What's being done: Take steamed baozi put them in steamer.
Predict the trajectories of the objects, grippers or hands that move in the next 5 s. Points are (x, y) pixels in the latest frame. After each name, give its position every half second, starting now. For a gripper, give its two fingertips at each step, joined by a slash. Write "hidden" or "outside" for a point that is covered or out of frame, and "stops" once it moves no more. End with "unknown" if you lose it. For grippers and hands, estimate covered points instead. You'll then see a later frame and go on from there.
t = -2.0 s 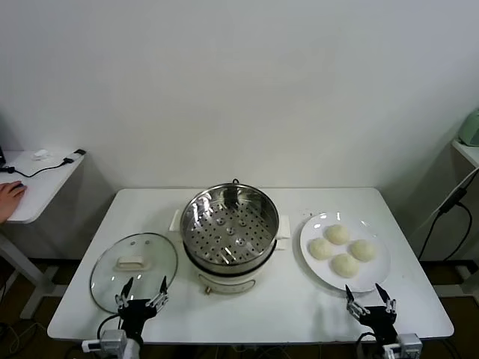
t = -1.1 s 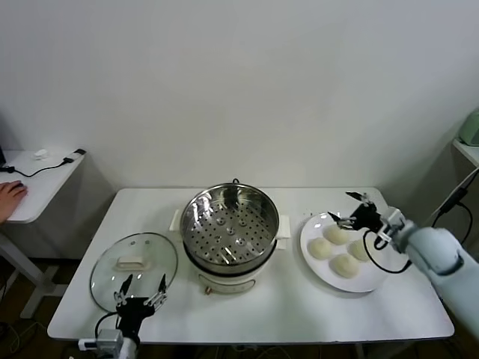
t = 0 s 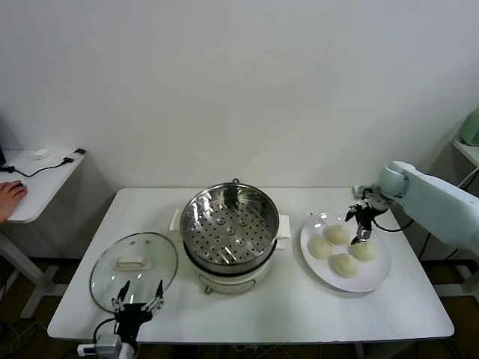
white baozi: (338, 234) (338, 234) (325, 211) (313, 189) (263, 197) (240, 205) (233, 209) stops
robot's left gripper: (130, 281)/(161, 280) (131, 283)/(162, 282) (132, 283)/(163, 282) (135, 280)/(167, 280) (136, 277)/(169, 277) (135, 276)/(168, 276) (135, 276)/(167, 276) (136, 275)/(169, 275) (136, 274)/(169, 274) (135, 276)/(168, 276) (133, 279)/(166, 279)
robot's right gripper: (346, 223)/(351, 245) (340, 224)/(343, 245) (338, 224)/(340, 240) (306, 175)/(315, 192) (245, 193)/(264, 204) (228, 201)/(247, 207) (220, 203)/(245, 212) (243, 180)/(268, 195) (321, 202)/(335, 227) (333, 230)/(339, 255) (322, 235)/(326, 259)

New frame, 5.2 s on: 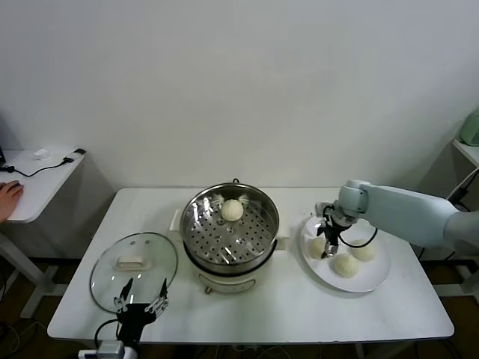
white baozi: (320, 248) (314, 231) (279, 204) (228, 206) (210, 224) (206, 228) stops
white baozi: (345, 265) (345, 265) (345, 265) (345, 265) (345, 265) (345, 265) (345, 265) (345, 265) (345, 265) (343, 255) (340, 242)
robot's left gripper: (132, 279)/(165, 278) (134, 277)/(167, 277) (138, 272)/(172, 273) (139, 270)/(172, 271) (138, 269)/(171, 269) (138, 269)/(171, 269) (138, 268)/(171, 268) (137, 269)/(171, 270) (136, 273)/(169, 274) stops
robot's right gripper: (320, 237)/(323, 258) (319, 222)/(323, 241) (267, 181)/(271, 203) (217, 206)/(221, 228) (208, 218)/(210, 239) (210, 211)/(214, 237) (290, 203)/(298, 229) (349, 233)/(357, 260) (349, 247)/(354, 273) (344, 254)/(349, 277) (336, 229)/(342, 250)

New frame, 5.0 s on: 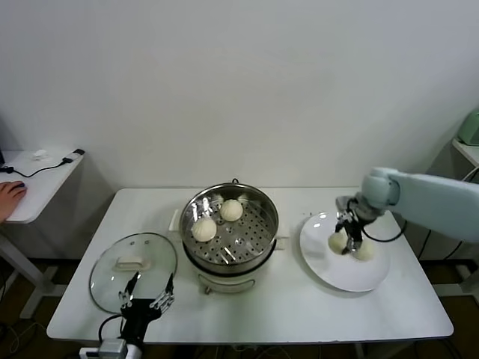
white baozi: (340, 242) (280, 213) (239, 233) (229, 249) stops
white baozi: (363, 250) (363, 250) (363, 250) (363, 250) (363, 250) (363, 250) (363, 250) (363, 250) (362, 246) (350, 232) (300, 196)
robot's right gripper: (336, 229)/(342, 250) (262, 195)/(280, 214) (224, 233)/(250, 240) (215, 249)/(242, 253) (218, 238)/(249, 244) (296, 189)/(318, 210) (364, 215)/(376, 240) (365, 231)/(374, 255) (365, 239)/(371, 259) (357, 224)/(362, 242) (295, 181)/(301, 202)

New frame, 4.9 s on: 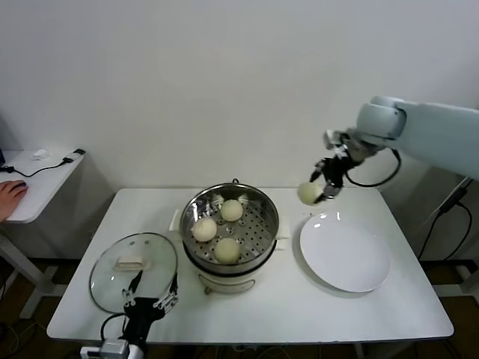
white baozi: (310, 193) (260, 209) (253, 224) (251, 230) stops
robot's left gripper: (142, 271)/(176, 273) (144, 267)/(177, 269) (143, 266)/(177, 268) (142, 266)/(175, 267) (140, 262)/(174, 263) (137, 255)/(171, 257) (128, 251)/(162, 253) (111, 252)/(146, 255) (104, 250)/(130, 261) (113, 257)/(126, 271) (120, 252)/(129, 266)
robot's right gripper: (310, 184)/(315, 205) (263, 198)/(269, 219) (254, 216)/(260, 235) (249, 214)/(257, 240) (245, 167)/(244, 194) (300, 138)/(281, 159) (354, 178)/(328, 187) (360, 243)/(333, 246) (359, 263)/(332, 264) (358, 266)/(330, 267) (360, 268)/(332, 269)

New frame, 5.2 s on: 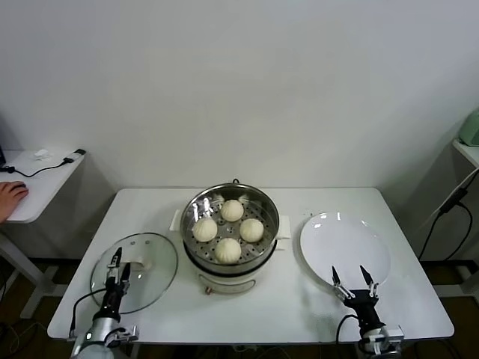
glass lid with white handle: (134, 272) (134, 272) (127, 269) (110, 242) (150, 218) (197, 218) (222, 222) (232, 224) stops
robot's left gripper: (121, 249)/(130, 263) (123, 249)/(128, 257) (120, 251)/(121, 252) (99, 224)/(100, 225) (129, 190)/(130, 192) (182, 193)/(183, 195) (225, 193)/(226, 195) (224, 197)/(225, 199) (223, 200)/(223, 202) (221, 200)/(222, 206) (214, 193)/(223, 212)
robot's right gripper: (359, 268)/(331, 269) (355, 269)/(327, 270) (355, 267)/(328, 269) (360, 264)/(331, 266) (361, 266)/(332, 268) (365, 271)/(336, 272) (372, 273)/(342, 273) (374, 271)/(344, 270) (373, 271)/(343, 270) (372, 269)/(342, 269) (365, 269)/(335, 270)

